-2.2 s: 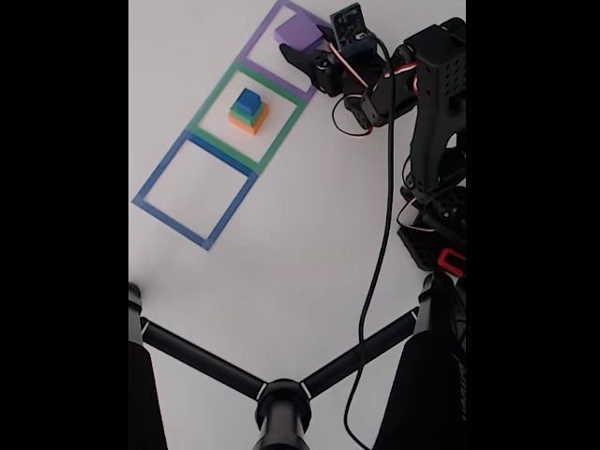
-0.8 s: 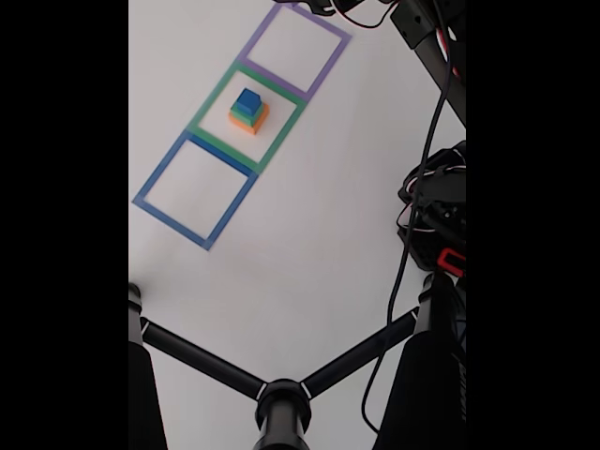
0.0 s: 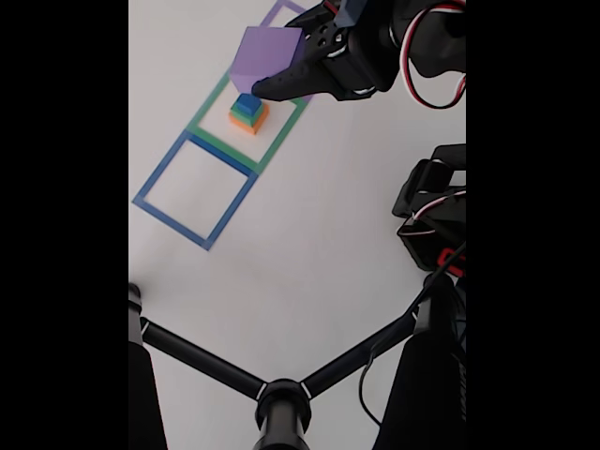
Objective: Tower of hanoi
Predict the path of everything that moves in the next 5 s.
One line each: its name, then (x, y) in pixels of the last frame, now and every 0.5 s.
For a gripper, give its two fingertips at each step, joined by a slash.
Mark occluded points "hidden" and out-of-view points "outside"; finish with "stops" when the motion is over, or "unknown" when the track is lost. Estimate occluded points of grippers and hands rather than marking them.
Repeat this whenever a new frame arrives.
purple cube: (267, 60) (248, 158) (212, 160) (229, 161) (221, 176) (212, 187) (202, 187) stops
black robot gripper: (253, 91)/(286, 26) (245, 193)/(251, 123) (208, 190)/(218, 129) (221, 184)/(235, 137) (217, 199)/(227, 153) (208, 208)/(217, 164) (197, 208)/(207, 164) (193, 210)/(202, 165) (186, 209)/(194, 163) (178, 209)/(186, 160) (195, 187)/(202, 143)

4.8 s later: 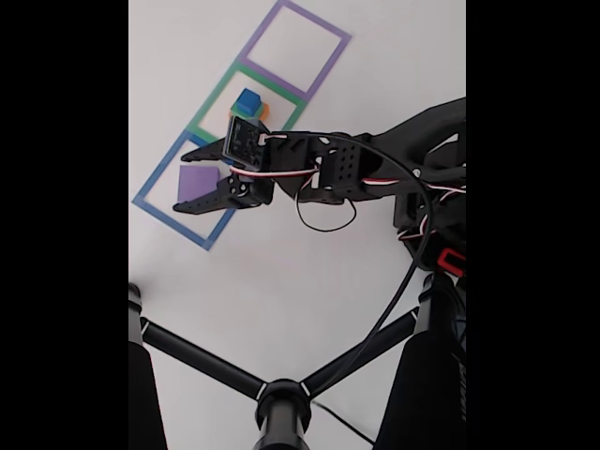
black robot gripper: (173, 208)/(181, 158) (227, 154)/(234, 119) (280, 100)/(286, 80) (281, 88)/(299, 60) (255, 101)/(285, 60) (240, 110)/(270, 69) (232, 120)/(261, 79) (227, 125)/(255, 83) (226, 123)/(253, 83) (230, 114)/(250, 86) (234, 108)/(248, 89)

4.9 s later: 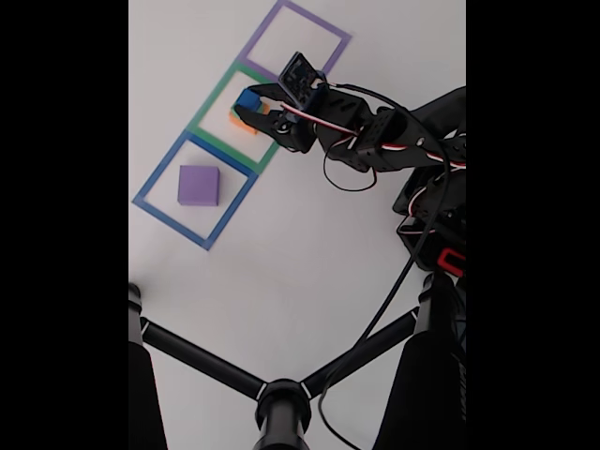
small blue cube: (248, 101) (247, 106) (232, 93) (231, 111) (231, 130) (231, 148) (216, 161) (201, 175) (192, 179) stops
black robot gripper: (234, 107)/(248, 88) (233, 112)/(246, 93) (217, 100)/(232, 80) (218, 122)/(230, 98) (219, 143)/(228, 116) (220, 165)/(226, 134) (205, 176)/(211, 148) (190, 186)/(196, 162) (181, 191)/(186, 166) stops

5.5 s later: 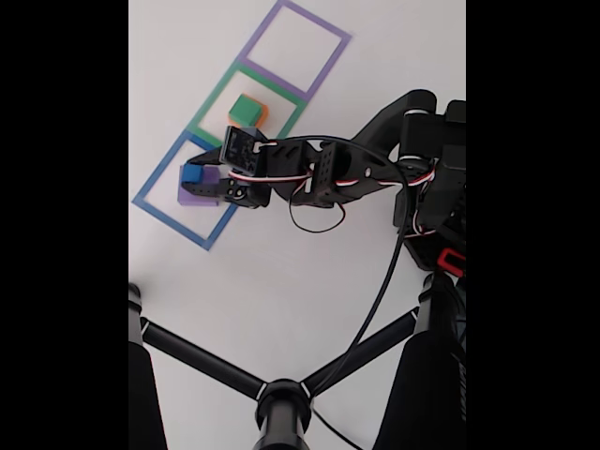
black robot gripper: (183, 185)/(187, 161) (168, 180)/(174, 152) (153, 175)/(161, 142) (155, 162)/(164, 128) (225, 116)/(232, 92) (278, 80)/(287, 62) (265, 87)/(291, 53) (254, 98)/(289, 53) (244, 114)/(277, 67) (235, 130)/(265, 82) (229, 139)/(258, 90)

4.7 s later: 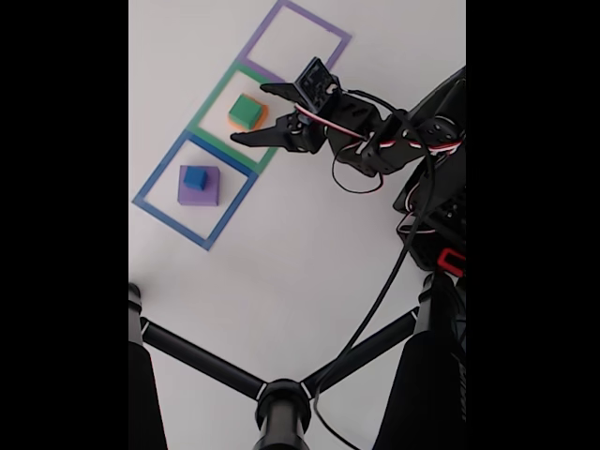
green cube: (246, 112) (246, 112) (245, 112) (245, 113) (245, 112) (228, 96) (259, 55) (343, 5) hidden (323, 10) (313, 24)
black robot gripper: (231, 137)/(261, 87) (228, 140)/(257, 91) (226, 140)/(252, 95) (227, 133)/(248, 98) (231, 123)/(248, 98) (215, 109)/(232, 82) (245, 67)/(268, 38) (329, 19)/(354, 0) (345, 3)/(372, 0) (313, 14)/(342, 2) (296, 29)/(324, 15)

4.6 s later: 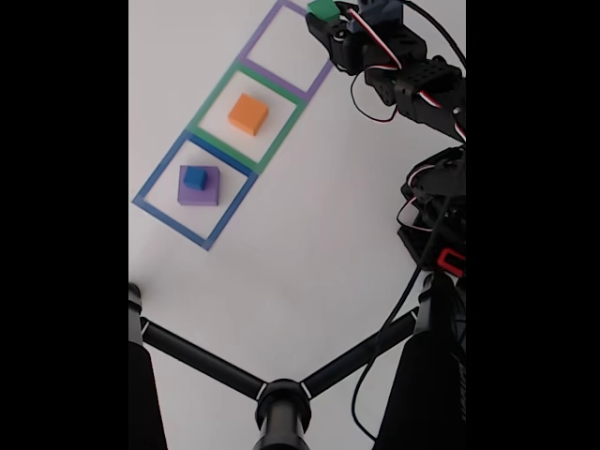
green cube: (323, 10) (310, 28) (304, 36) (303, 38) (303, 40) (303, 42) (303, 42) (303, 42) hidden (303, 42) (303, 42)
black robot gripper: (307, 16)/(337, 3) (294, 32)/(321, 18) (289, 40)/(314, 26) (288, 43)/(314, 29) (282, 46)/(312, 28) (277, 32)/(311, 15) (283, 29)/(307, 18) (284, 79)/(291, 65) (272, 129)/(276, 112) (238, 168)/(250, 124) (214, 184)/(231, 123)

